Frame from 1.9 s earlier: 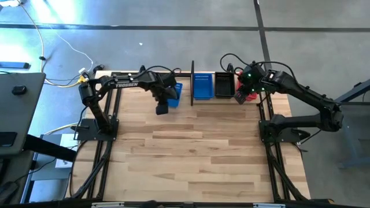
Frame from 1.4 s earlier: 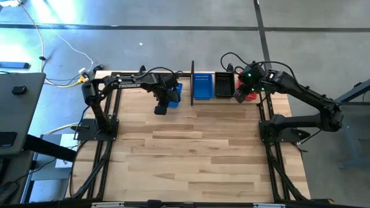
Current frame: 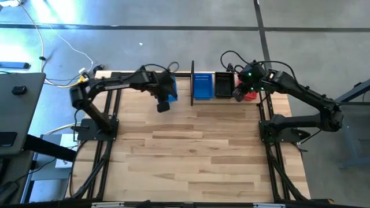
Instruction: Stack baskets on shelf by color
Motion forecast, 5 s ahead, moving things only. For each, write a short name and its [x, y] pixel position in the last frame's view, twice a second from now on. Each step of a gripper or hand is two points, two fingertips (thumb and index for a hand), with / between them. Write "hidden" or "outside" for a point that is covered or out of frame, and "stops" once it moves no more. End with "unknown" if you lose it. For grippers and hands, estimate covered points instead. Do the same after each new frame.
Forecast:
blue plastic basket: [168, 88] [177, 72] [185, 55] [194, 45] [199, 61] [204, 77] [204, 81] [202, 83] stops
robot's left gripper: [168, 99]/[168, 99] [172, 70]/[172, 70] [181, 55]/[181, 55] [197, 62]/[197, 62] [206, 83]/[206, 83] [205, 88]/[205, 88] [203, 90]/[203, 90] stops

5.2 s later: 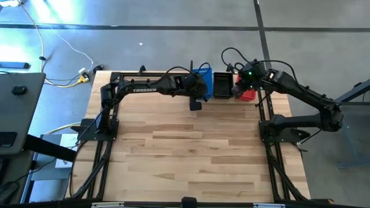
robot's left gripper: [203, 93]/[203, 93] [203, 91]/[203, 94] [204, 90]/[204, 94] [204, 90]/[204, 91] [204, 92]/[204, 93] [203, 94]/[203, 96] [207, 89]/[207, 93] [200, 89]/[201, 92] [179, 98]/[180, 101] [160, 104]/[160, 107] [152, 108]/[152, 111]
robot's right gripper: [236, 83]/[239, 81] [236, 83]/[239, 81] [236, 83]/[239, 81] [236, 84]/[239, 81] [236, 84]/[239, 81] [236, 84]/[239, 81] [236, 84]/[239, 81] [235, 85]/[238, 82] [235, 85]/[238, 83] [228, 90]/[231, 87] [235, 81]/[237, 77]

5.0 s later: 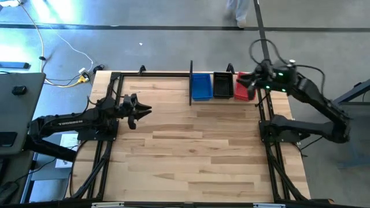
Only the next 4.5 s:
yellow plastic basket: hidden hidden hidden hidden [230, 12] [213, 8] hidden hidden [291, 1] [292, 1]
hand on the left: outside outside outside outside [230, 5]/[227, 4] [218, 2]/[218, 4] outside outside [286, 2]/[288, 8] outside
hand on the right: outside outside outside [269, 8]/[270, 11] [268, 17]/[268, 20] [257, 23]/[257, 27] outside outside [298, 4]/[293, 9] [298, 4]/[295, 9]
robot's right gripper: [235, 81]/[237, 77] [260, 84]/[261, 81] [245, 99]/[246, 96] [235, 105]/[236, 103] [234, 103]/[235, 101] stops

